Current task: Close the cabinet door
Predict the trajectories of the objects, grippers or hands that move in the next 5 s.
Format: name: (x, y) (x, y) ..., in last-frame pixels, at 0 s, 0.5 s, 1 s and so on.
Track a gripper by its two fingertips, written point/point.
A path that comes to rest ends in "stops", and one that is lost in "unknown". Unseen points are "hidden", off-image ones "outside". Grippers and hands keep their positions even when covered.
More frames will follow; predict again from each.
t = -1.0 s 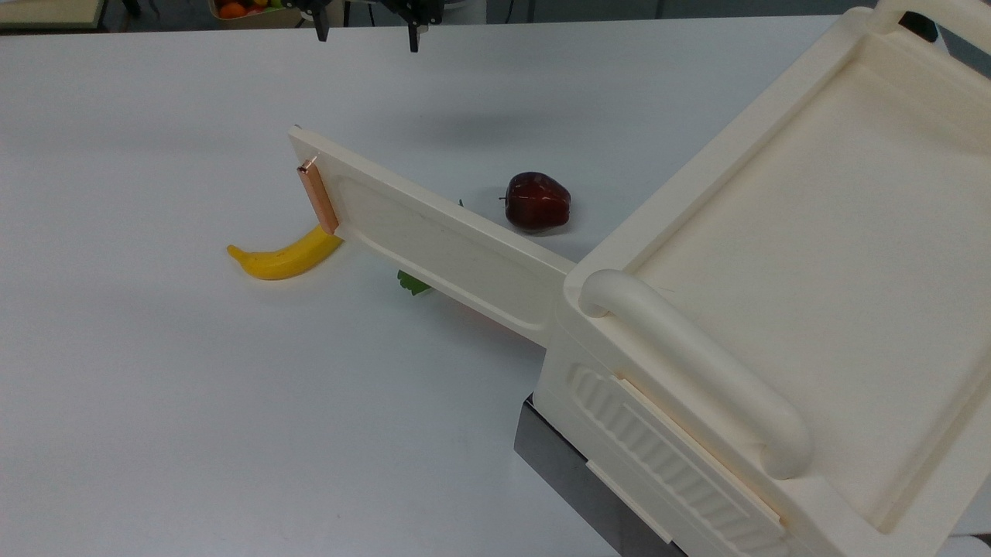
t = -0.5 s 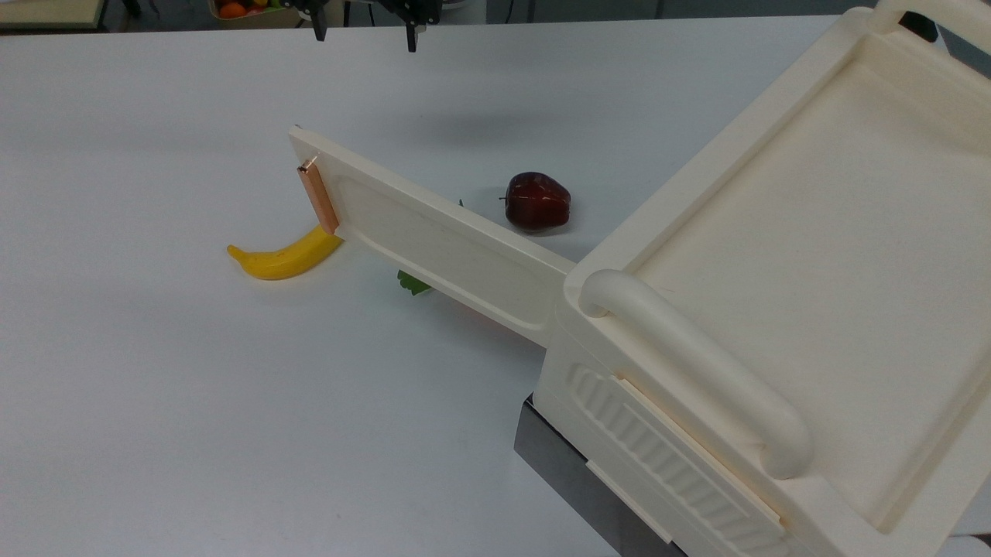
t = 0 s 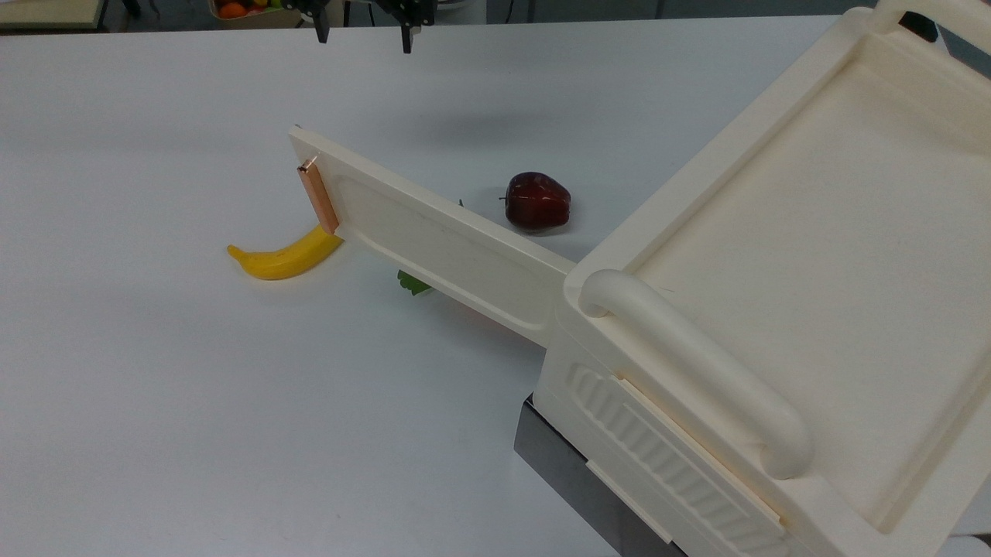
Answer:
cream cabinet door with copper handle: (435, 238) (435, 238) (435, 238) (435, 238) (435, 238) (435, 238) (456, 223) (514, 198) (600, 183) (663, 189) hidden
gripper: (329, 42)/(407, 51) (365, 56)/(370, 56) (359, 65)/(360, 65) (311, 61)/(312, 61) (297, 150)/(298, 151) (360, 211)/(361, 211) (400, 186)/(401, 186) (466, 146)/(467, 146) (604, 100)/(605, 100) (693, 84)/(694, 84) (677, 93)/(678, 93)

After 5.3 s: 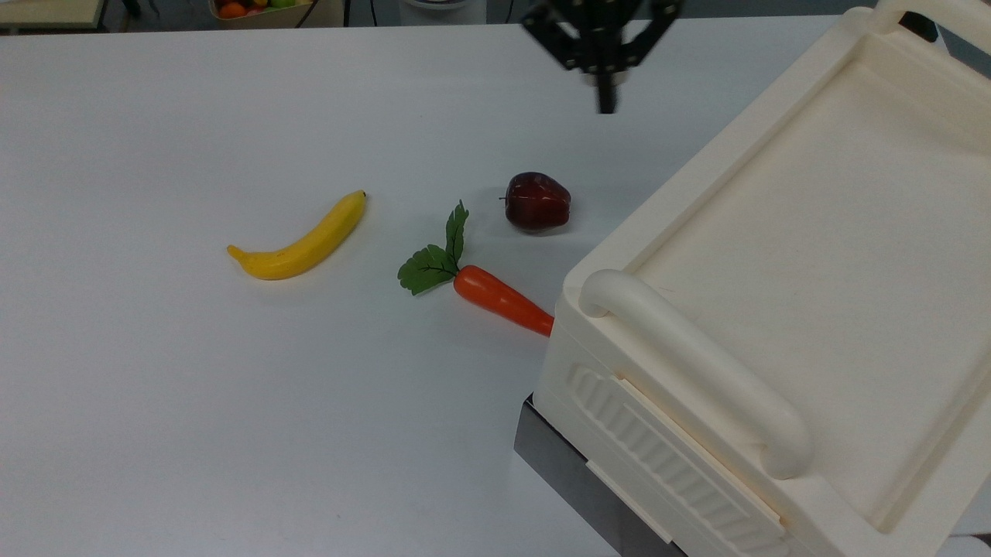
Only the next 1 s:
gripper: (609, 111)/(610, 111) (434, 89)/(434, 90) (376, 64)/(378, 65)

